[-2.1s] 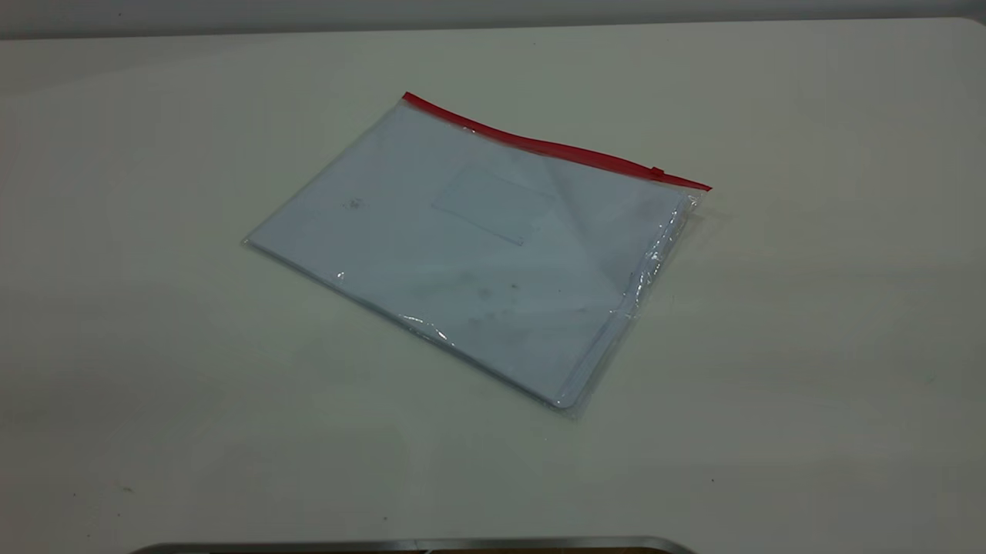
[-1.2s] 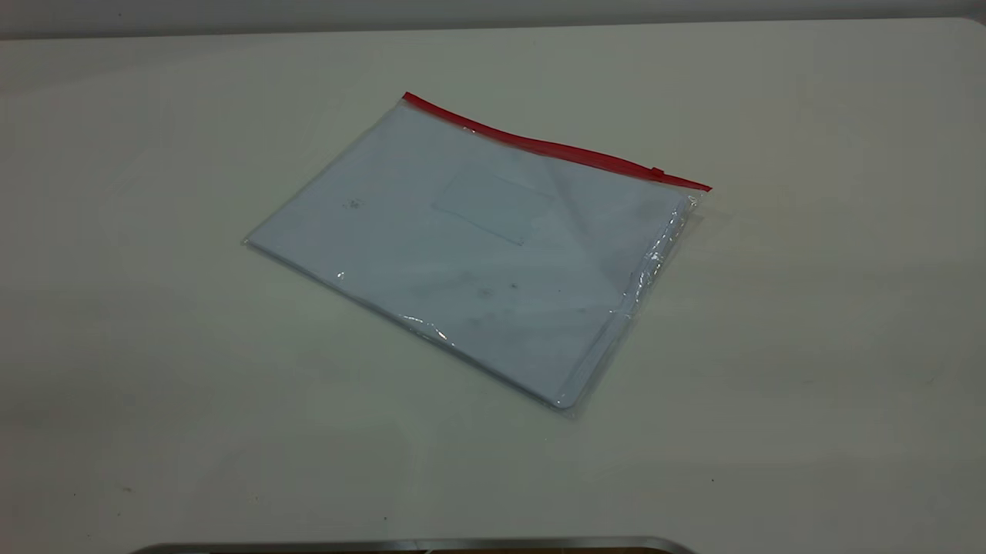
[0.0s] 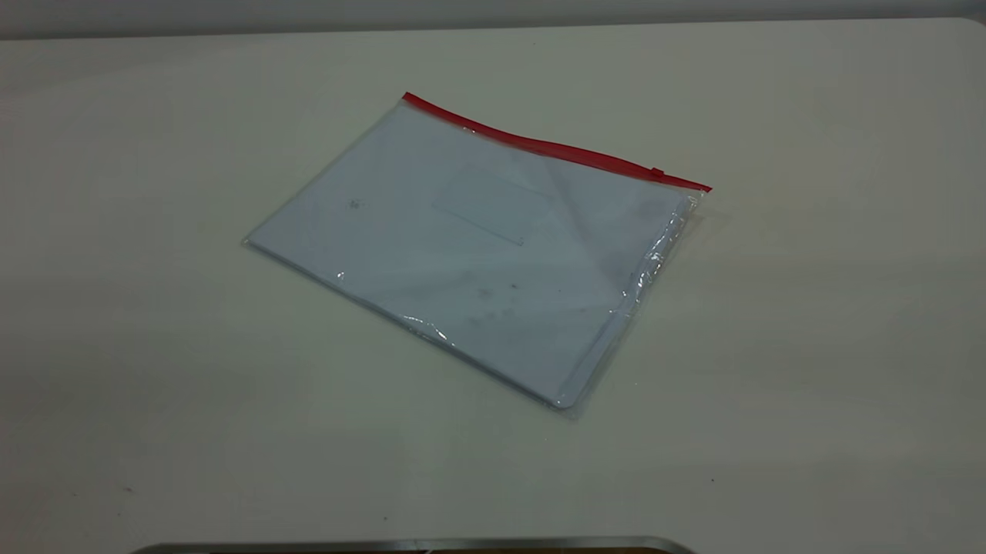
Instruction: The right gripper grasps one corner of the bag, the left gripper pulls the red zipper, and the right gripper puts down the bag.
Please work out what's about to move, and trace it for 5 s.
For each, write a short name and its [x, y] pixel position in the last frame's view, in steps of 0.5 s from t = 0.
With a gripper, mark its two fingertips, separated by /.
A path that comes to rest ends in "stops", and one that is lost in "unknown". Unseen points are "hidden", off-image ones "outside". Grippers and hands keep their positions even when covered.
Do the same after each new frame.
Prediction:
clear document bag with red zipper: [484, 243] [484, 243] [484, 243] [484, 243] [484, 243] [481, 242] [508, 260] [542, 283] [471, 238] [453, 251] [451, 249]
robot's left gripper: outside outside outside outside outside outside outside outside outside [513, 35]/[540, 47] [587, 65]/[615, 77]
robot's right gripper: outside outside [896, 51]/[949, 71] [744, 141]/[782, 162] [695, 191]/[726, 210] [638, 193]/[669, 210] [630, 191]/[631, 192] [720, 170]/[722, 170] [581, 122]/[582, 122] [583, 120]/[585, 120] [581, 114]/[582, 114]

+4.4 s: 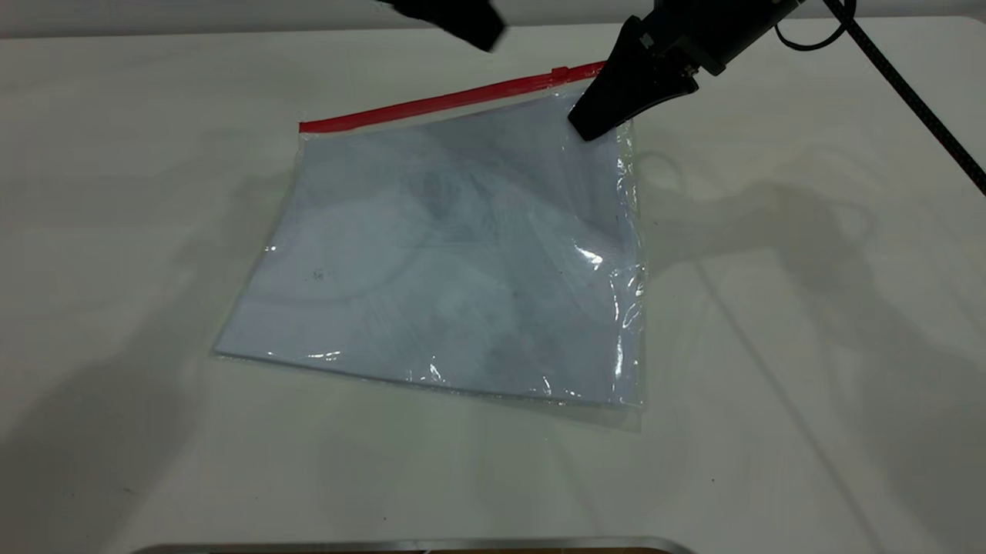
clear document bag with red zipper: [453, 251] [451, 249] [450, 248] [450, 248] [453, 245] [463, 234] [480, 221] [498, 213] [523, 194] [542, 172] [562, 155]
robot's left gripper: [495, 34]/[524, 47] [585, 67]/[612, 79] [593, 68]/[613, 77] [600, 73]/[610, 77] [601, 71]/[609, 75] [597, 66]/[601, 68] [586, 57]/[590, 59] [579, 57]/[582, 59] [515, 60]/[518, 63] [471, 64]/[475, 68] [423, 84]/[426, 88]
robot's right gripper: [583, 120]/[585, 120] [581, 114]/[583, 114] [581, 113]/[582, 112] [580, 113]/[582, 112] [589, 107]/[590, 106] [593, 95]/[595, 95] [598, 74]/[599, 75] [608, 60]/[609, 61] [619, 28]/[620, 29] outside outside

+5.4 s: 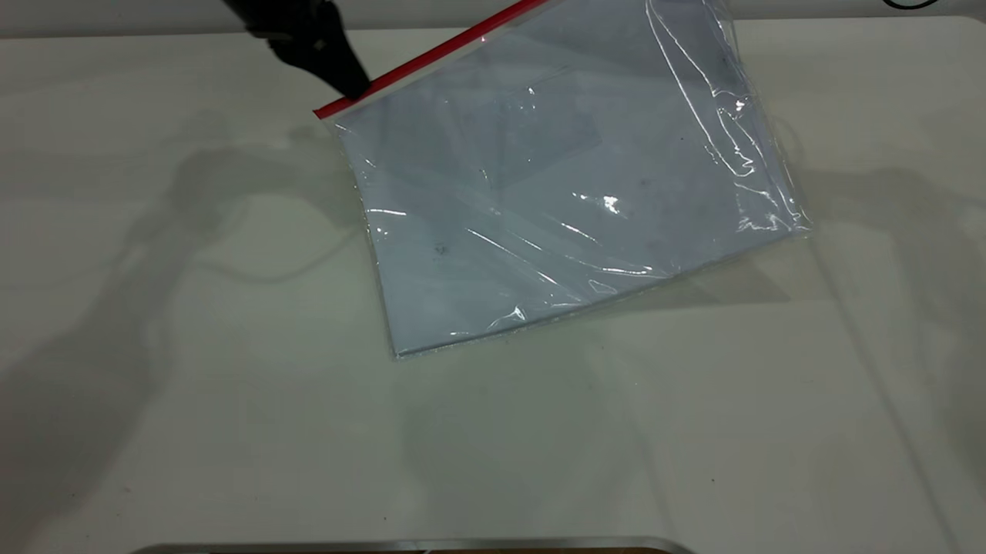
clear document bag with red zipper: [565, 151] [585, 152] [585, 197] [584, 211] stops
robot's left gripper: [368, 94]/[372, 98] [328, 102]/[333, 105] outside outside outside outside outside outside outside outside outside
robot's right gripper: outside outside [710, 76]/[734, 77] [868, 135]/[906, 142] outside outside outside outside outside outside outside

